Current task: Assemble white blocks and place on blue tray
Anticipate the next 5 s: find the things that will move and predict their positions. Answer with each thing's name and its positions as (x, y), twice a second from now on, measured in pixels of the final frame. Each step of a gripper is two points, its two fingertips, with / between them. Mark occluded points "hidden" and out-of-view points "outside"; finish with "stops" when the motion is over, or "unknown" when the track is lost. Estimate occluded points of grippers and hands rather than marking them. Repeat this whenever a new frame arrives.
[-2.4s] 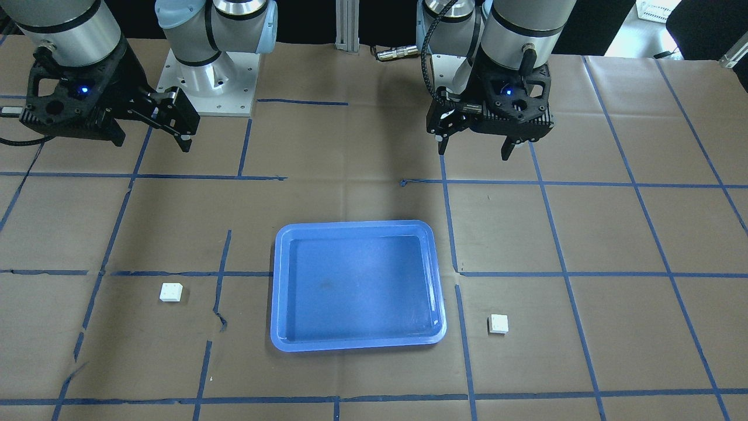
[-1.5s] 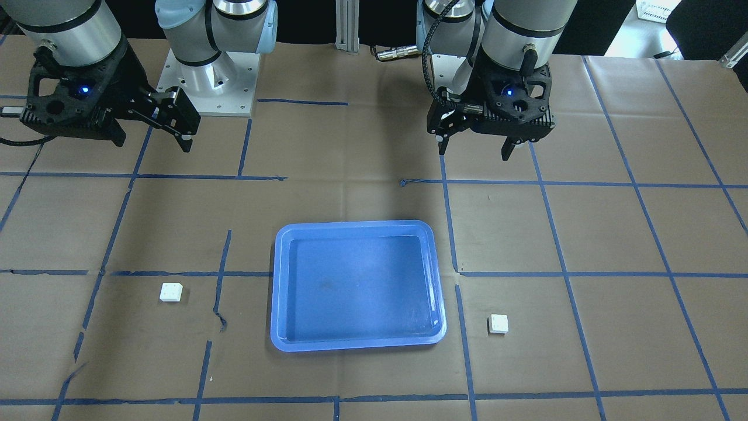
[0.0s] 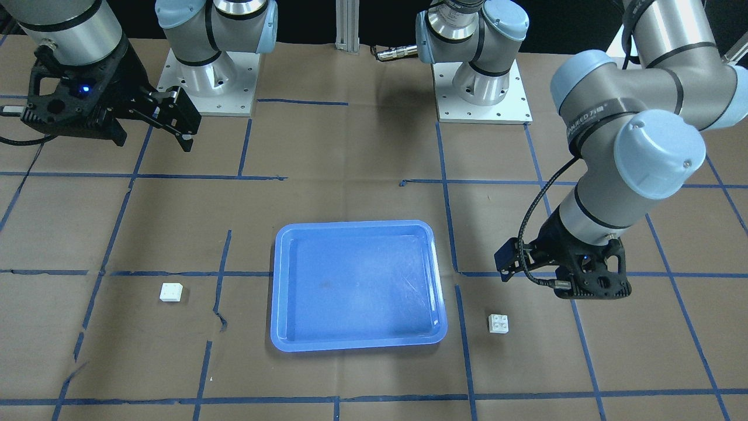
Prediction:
small white block: (498, 324) (498, 324) (498, 324) (468, 316) (436, 308) (405, 300) (362, 275) stops
robot's left gripper: (556, 274)/(505, 273) (527, 313)/(482, 310) (510, 319)/(471, 315) (503, 323)/(481, 320) (486, 320)/(469, 316) (389, 292)/(379, 278) (363, 280)/(360, 264) (363, 281)/(362, 266) (365, 289)/(362, 255) (371, 281)/(366, 240) (419, 214)/(405, 170)
robot's right gripper: (188, 148)/(127, 143) (189, 148)/(127, 143) (189, 147)/(125, 149) (185, 147)/(125, 173) (168, 159)/(132, 207) (138, 179)/(124, 229) (149, 224)/(137, 269) (163, 264)/(155, 306) (171, 275)/(163, 316) (173, 287)/(168, 308) (170, 291)/(166, 307)

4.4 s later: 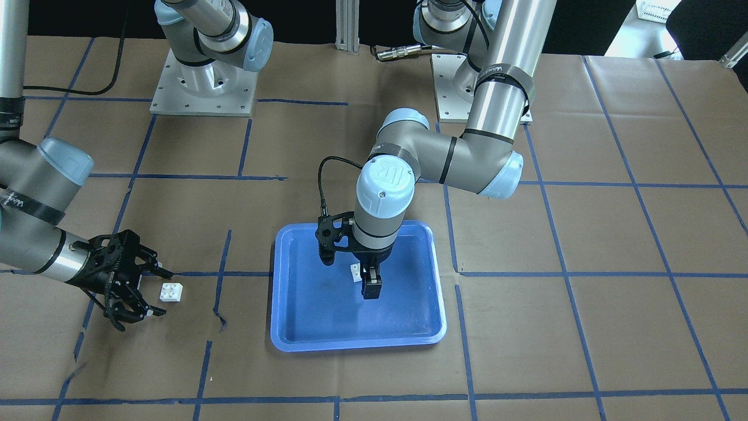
small white block: (172, 292) (174, 289) (177, 286) (198, 281) (267, 270) (313, 273) (338, 282) (344, 278) (347, 273) stops
robot's left gripper: (369, 285)/(364, 245) (409, 225)/(397, 181) (464, 191)/(429, 155) (496, 170)/(441, 157) (491, 156)/(435, 153) stops
robot's right gripper: (172, 284)/(167, 311) (171, 290)/(168, 306) (159, 290)/(155, 306) (209, 271)/(206, 288) (291, 259)/(290, 275) (330, 271)/(330, 286) (337, 277)/(337, 292) (346, 270)/(345, 285) (348, 267)/(348, 282) stops

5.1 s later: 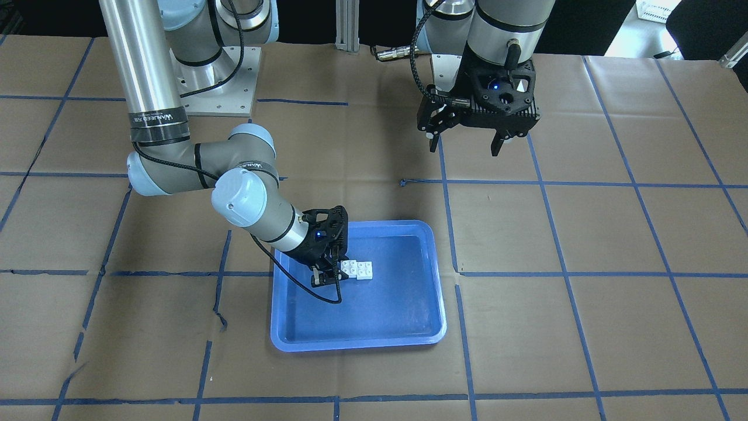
robot's right gripper: (348, 262)/(348, 277) (348, 264)/(348, 278) (348, 264)/(348, 278) (349, 264)/(348, 278) (349, 264)/(349, 279) (349, 264)/(349, 279) (349, 265)/(349, 280) (349, 261)/(348, 283) (348, 259)/(347, 284) (344, 247)/(333, 286) (317, 221)/(290, 257)

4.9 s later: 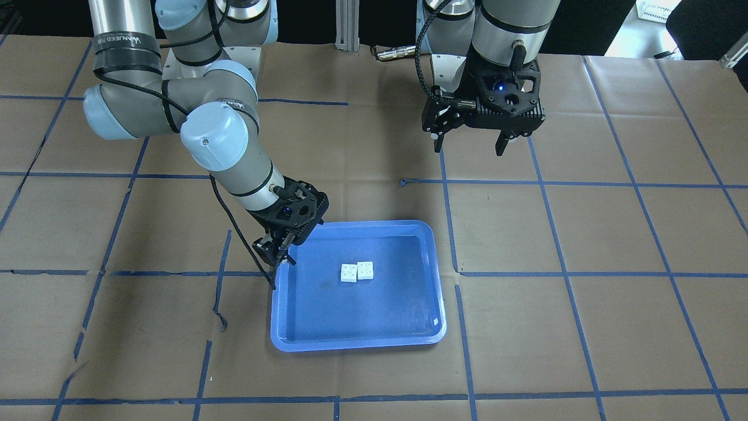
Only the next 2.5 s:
robot's right gripper: (323, 226)/(298, 263) (292, 207)/(251, 233) (255, 185)/(203, 199) (225, 147)/(165, 154) (215, 127)/(153, 131) (204, 129)/(142, 133)

